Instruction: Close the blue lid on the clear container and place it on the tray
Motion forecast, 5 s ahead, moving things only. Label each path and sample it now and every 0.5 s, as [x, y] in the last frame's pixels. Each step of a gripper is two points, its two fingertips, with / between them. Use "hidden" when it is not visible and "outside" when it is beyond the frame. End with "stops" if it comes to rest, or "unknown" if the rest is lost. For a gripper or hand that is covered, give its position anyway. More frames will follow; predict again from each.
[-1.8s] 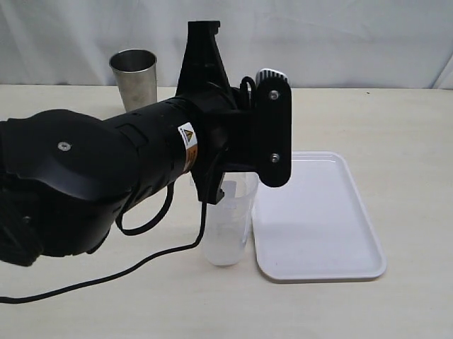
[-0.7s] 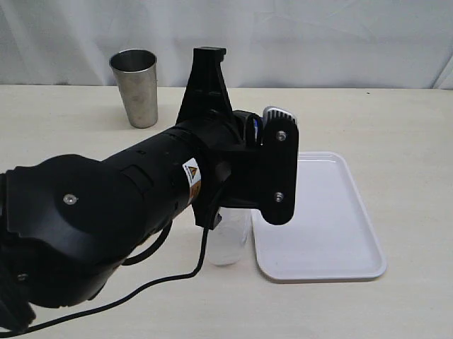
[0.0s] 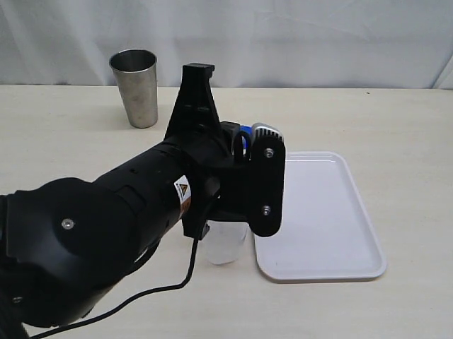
blue lid: [226, 142] [223, 142] [219, 138] [221, 126] [228, 125] [234, 126] [239, 127] [251, 136] [238, 150] [233, 154] [244, 158]
robot's left gripper: [232, 132]/[231, 135] [230, 133]/[230, 135] [225, 128]/[225, 131] [226, 112]/[226, 114] [234, 116]/[234, 118] [235, 116]/[234, 118] [243, 118]/[243, 121] [254, 130]/[254, 133] [240, 148]/[240, 151] [236, 153]/[235, 155] [247, 171]/[247, 173]

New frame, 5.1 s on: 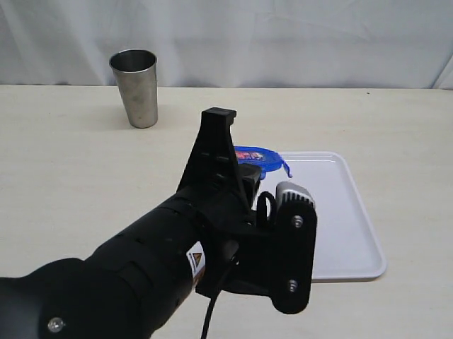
blue lid: [247, 159] [236, 158] [232, 164] [229, 167] [227, 169] [226, 171] [225, 172] [221, 171] stops
robot's left gripper: [251, 175]/[251, 177] [242, 175]/[242, 178] [239, 189]/[239, 192] [234, 196]/[233, 198] [227, 201]/[227, 203] [227, 202]/[227, 204] [229, 207]/[229, 209] stops

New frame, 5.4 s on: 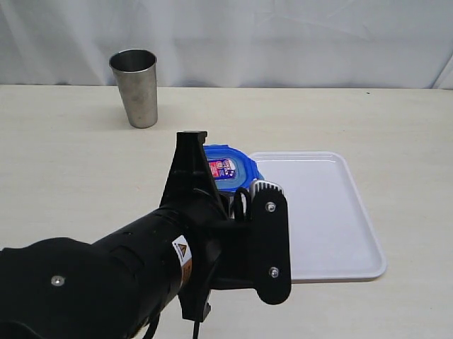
robot's left gripper: [227, 204]/[227, 207] [228, 199]/[228, 201] [231, 201]/[231, 203] [230, 201]/[230, 203] [230, 202]/[230, 205] [230, 202]/[230, 205] [229, 188]/[229, 220] [221, 183]/[222, 237] [206, 191]/[209, 249] [183, 177]/[194, 238] [172, 210]/[172, 210]

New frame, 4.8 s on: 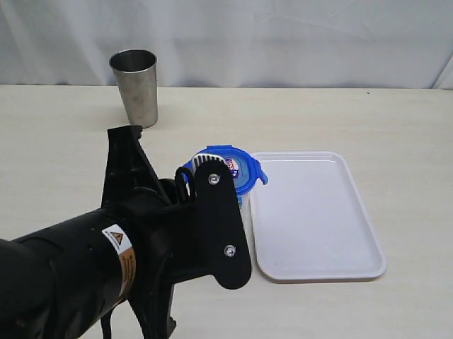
robot's left gripper: [178, 198]/[183, 226] [178, 172]/[178, 172] [161, 61]/[161, 61] [60, 27]/[60, 27] [138, 146]/[138, 146] [152, 147]/[152, 147] [166, 154]/[166, 154] [165, 154]/[165, 154] [180, 165]/[180, 165] [182, 176]/[182, 176] [174, 159]/[174, 159]
robot's right gripper: outside outside outside outside outside outside outside [365, 212]/[368, 211] [315, 234]/[317, 232] [308, 247]/[310, 245] [307, 246]/[309, 243]

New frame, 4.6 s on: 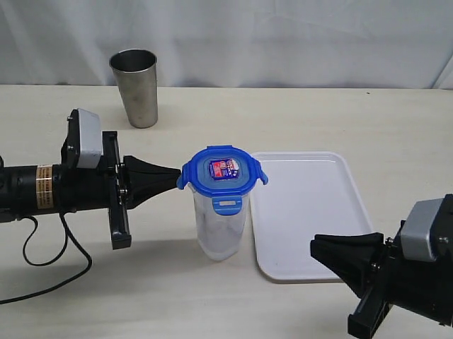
robot's left gripper: [183, 178]/[183, 178] [173, 156]/[173, 156] [184, 161]/[184, 161] [176, 170]/[176, 170] [187, 170]/[187, 170] [187, 173]/[187, 173] [179, 155]/[179, 155] [174, 152]/[174, 152] [173, 153]/[173, 153] [176, 157]/[176, 157] [177, 158]/[177, 158]
robot's right gripper: [308, 247]/[310, 245] [307, 245]/[309, 243] [307, 245]/[309, 243] [307, 245]/[309, 243] [307, 246]/[309, 243] [308, 242]/[310, 240] [295, 195]/[296, 193] [277, 193]/[278, 191] [254, 195]/[255, 193] [260, 189]/[261, 187] [262, 177]/[263, 175]

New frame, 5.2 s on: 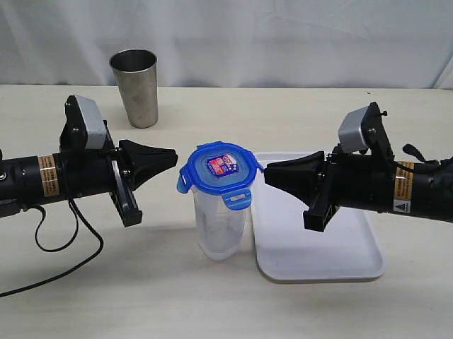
robot's left gripper: [177, 158]/[177, 158] [177, 154]/[177, 154] [174, 146]/[174, 146] [177, 153]/[177, 153] [179, 155]/[179, 155] [178, 151]/[178, 151] [181, 172]/[181, 172] [181, 179]/[181, 179] [179, 174]/[179, 174] [182, 179]/[182, 179] [181, 180]/[181, 180]
robot's right gripper: [262, 175]/[263, 173] [262, 175]/[264, 173] [260, 188]/[261, 186] [262, 173]/[264, 171] [262, 165]/[264, 163] [265, 177]/[266, 175] [267, 179]/[268, 177] stops

